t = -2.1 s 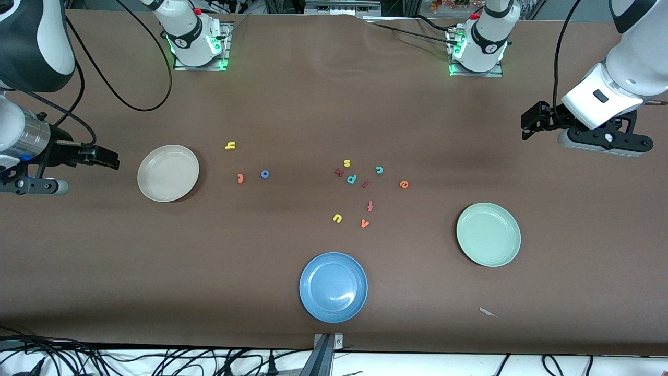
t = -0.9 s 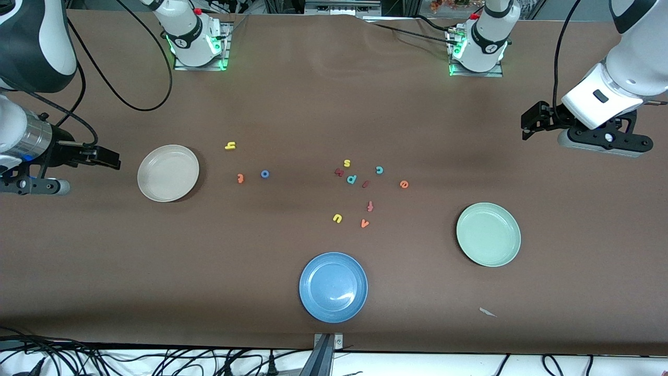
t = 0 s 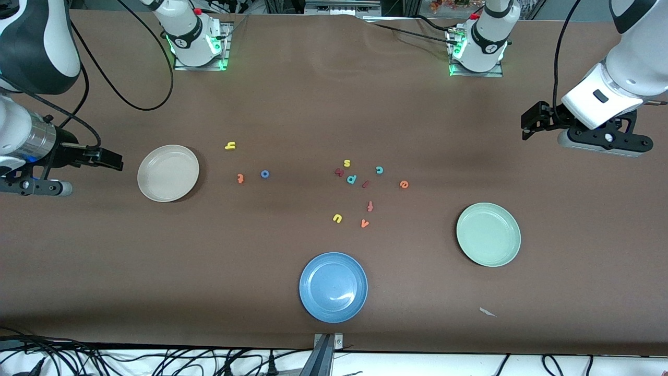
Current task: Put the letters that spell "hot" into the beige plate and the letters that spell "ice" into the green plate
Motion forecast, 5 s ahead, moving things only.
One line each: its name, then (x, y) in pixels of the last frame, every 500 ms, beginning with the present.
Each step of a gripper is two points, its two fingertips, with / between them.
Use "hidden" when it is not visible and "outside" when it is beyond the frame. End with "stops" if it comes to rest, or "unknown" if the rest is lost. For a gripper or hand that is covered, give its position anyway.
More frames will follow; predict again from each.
robot's left gripper: (525, 136)/(567, 143) (525, 135)/(567, 141) (525, 135)/(567, 141) (525, 135)/(567, 141) (515, 135)/(555, 142) (456, 158)/(490, 169) (412, 193)/(440, 204) (395, 189)/(421, 201) (398, 184)/(421, 194) (400, 181)/(416, 189) (396, 181)/(413, 188)
robot's right gripper: (83, 164)/(121, 167) (84, 164)/(122, 167) (91, 164)/(129, 167) (145, 163)/(179, 168) (183, 155)/(212, 162) (209, 145)/(234, 154) (217, 143)/(238, 150) (226, 145)/(245, 146) (224, 147)/(243, 146) (222, 148)/(241, 146) (219, 147)/(232, 147)

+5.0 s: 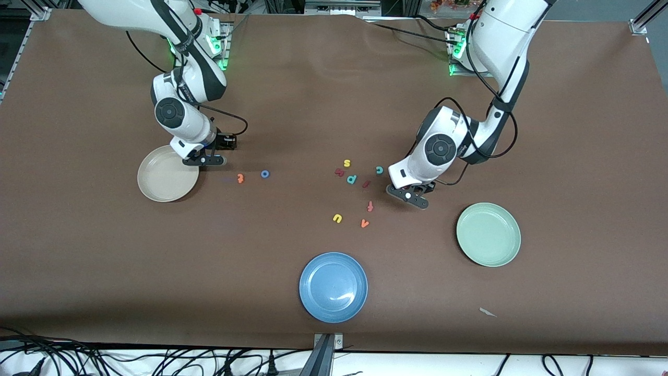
yellow letter h: hidden hidden hidden hidden (172, 152) (153, 162) hidden hidden (160, 171) stops
robot's left gripper: (397, 181)/(413, 188) (400, 184)/(407, 187) (420, 188)/(428, 192) (473, 214)/(481, 219) (479, 228)/(493, 238) (446, 210)/(470, 226) (393, 181)/(419, 193) (372, 179)/(387, 187) (365, 180)/(377, 187) (362, 181)/(374, 187) (367, 184)/(372, 187)
robot's right gripper: (219, 147)/(233, 147) (222, 147)/(229, 147) (224, 147)/(226, 147) (216, 147)/(218, 148) (166, 160)/(169, 160) (155, 172)/(158, 172) (149, 178)/(164, 177) (171, 176)/(198, 177) (215, 174)/(239, 179) (225, 173)/(246, 178) (229, 174)/(249, 178)

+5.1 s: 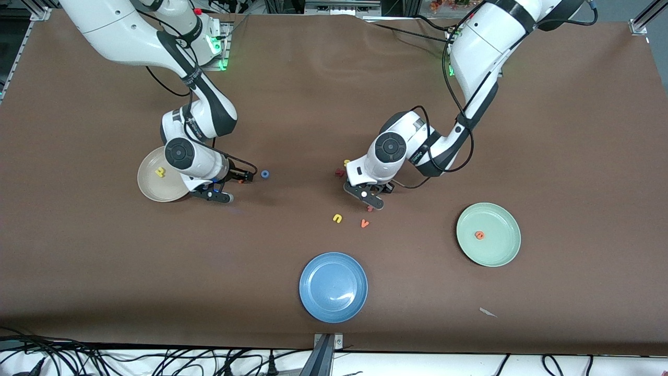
orange letter t: (240, 179) (240, 179) hidden hidden hidden (176, 175) hidden (176, 175) stops
robot's left gripper: (367, 184)/(372, 187) (372, 188)/(375, 190) (411, 204)/(414, 206) (458, 224)/(461, 226) (476, 224)/(481, 227) (470, 221)/(490, 235) (437, 203)/(464, 216) (391, 174)/(420, 177) (363, 154)/(391, 154) (366, 160)/(393, 161) (364, 163)/(388, 165)
robot's right gripper: (230, 174)/(249, 178) (237, 176)/(244, 177) (237, 176)/(242, 177) (197, 172)/(203, 173) (173, 169)/(178, 170) (166, 171)/(180, 171) (198, 170)/(227, 175) (239, 172)/(263, 179) (251, 172)/(273, 178) (257, 172)/(273, 177) (260, 173)/(271, 176)

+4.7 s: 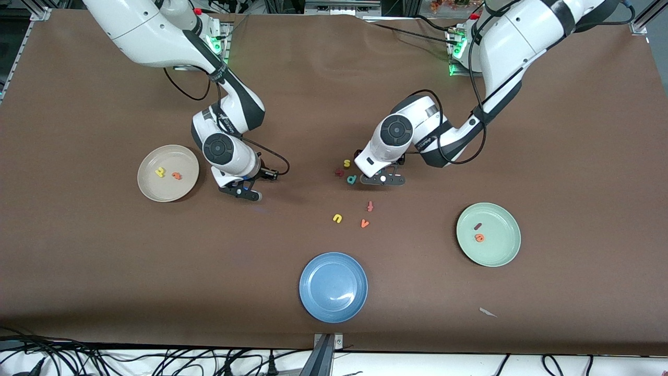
robot's left gripper: (363, 162)/(389, 163) (368, 165)/(389, 167) (375, 167)/(383, 168) (384, 171)/(390, 171) (413, 192)/(421, 193) (472, 219)/(480, 220) (493, 229)/(503, 232) (478, 229)/(508, 236) (484, 207)/(520, 217) (490, 198)/(528, 207) (506, 191)/(545, 198)
robot's right gripper: (258, 173)/(273, 177) (260, 173)/(270, 176) (262, 174)/(269, 176) (259, 172)/(266, 174) (219, 176)/(227, 178) (178, 175)/(187, 175) (180, 173)/(193, 174) (138, 178)/(169, 181) (89, 168)/(127, 174) (70, 168)/(110, 173) (60, 169)/(101, 173)

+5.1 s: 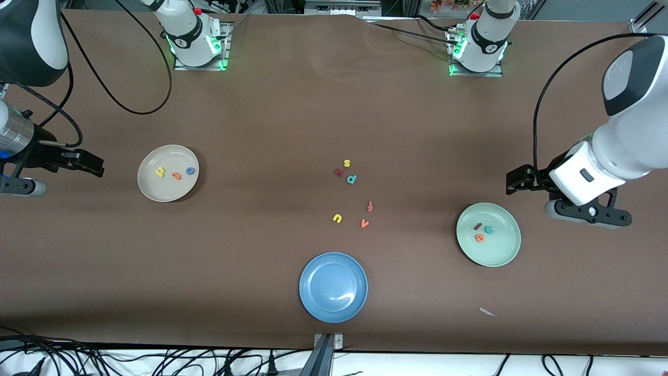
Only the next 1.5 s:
robot's left gripper: (508, 190)/(548, 197) (522, 167)/(564, 171) (533, 137)/(576, 140) (535, 132)/(579, 138)

